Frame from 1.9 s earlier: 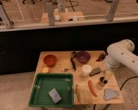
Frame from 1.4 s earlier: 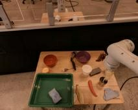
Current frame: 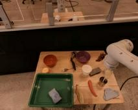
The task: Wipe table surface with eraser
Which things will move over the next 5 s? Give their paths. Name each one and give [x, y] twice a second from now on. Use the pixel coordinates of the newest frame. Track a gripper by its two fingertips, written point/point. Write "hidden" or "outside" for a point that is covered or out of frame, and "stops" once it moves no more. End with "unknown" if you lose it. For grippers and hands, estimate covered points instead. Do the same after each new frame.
dark grey eraser: [95, 72] [95, 72] [95, 72] [95, 72] [95, 72] [95, 72] [95, 71] [94, 71] [93, 73] [93, 74] [93, 72]
white cup: [87, 70] [87, 70] [87, 70] [87, 70] [87, 70] [87, 70] [87, 70] [86, 70] [84, 71] stops
robot's right gripper: [106, 77]/[102, 62] [99, 71]/[96, 57] [99, 71]/[95, 58] [98, 72]/[94, 59] [99, 74]/[94, 62] [99, 75]/[93, 64] [97, 73]/[94, 67] [95, 70]/[94, 69] [93, 71]/[93, 70] [96, 74]/[95, 73] [98, 73]/[98, 72]

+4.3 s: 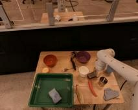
dark grey eraser: [93, 74] [93, 73] [94, 71] [93, 70] [92, 72] [95, 74] [96, 73] [96, 71] [95, 71] [90, 71] [91, 74]
white cup: [83, 72] [83, 72] [83, 72] [83, 72] [83, 72] [83, 72] [83, 72] [83, 72] [83, 72] [81, 73] [79, 74]
robot's right gripper: [95, 73]/[95, 72] [98, 74]/[98, 73] [97, 70]/[97, 69] [93, 68]/[93, 67] [92, 70]/[92, 69] [96, 73]/[96, 72] [99, 72]/[99, 71] [97, 70]/[97, 69] [97, 70]/[96, 69] [89, 69]/[89, 68] [88, 72]/[88, 71]

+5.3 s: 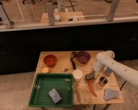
dark grey eraser: [91, 76] [95, 74] [93, 70] [91, 71] [88, 72] [91, 74] [95, 75] [94, 72] [91, 71] [89, 74] [92, 76]
robot's right gripper: [92, 73]/[92, 73] [96, 72]/[96, 71] [94, 68]/[94, 68] [91, 67]/[91, 66] [88, 69]/[88, 68] [91, 72]/[91, 72] [97, 73]/[97, 73] [96, 70]/[95, 69] [91, 67]/[91, 66] [88, 70]/[88, 69] [94, 74]/[93, 73]

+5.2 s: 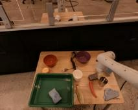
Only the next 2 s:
dark grey eraser: [94, 76] [96, 72] [92, 67] [88, 69] [87, 72]
robot's right gripper: [96, 74]/[96, 74] [98, 71]/[98, 70] [93, 65]/[93, 64] [89, 67]/[89, 66] [90, 71]/[90, 71]

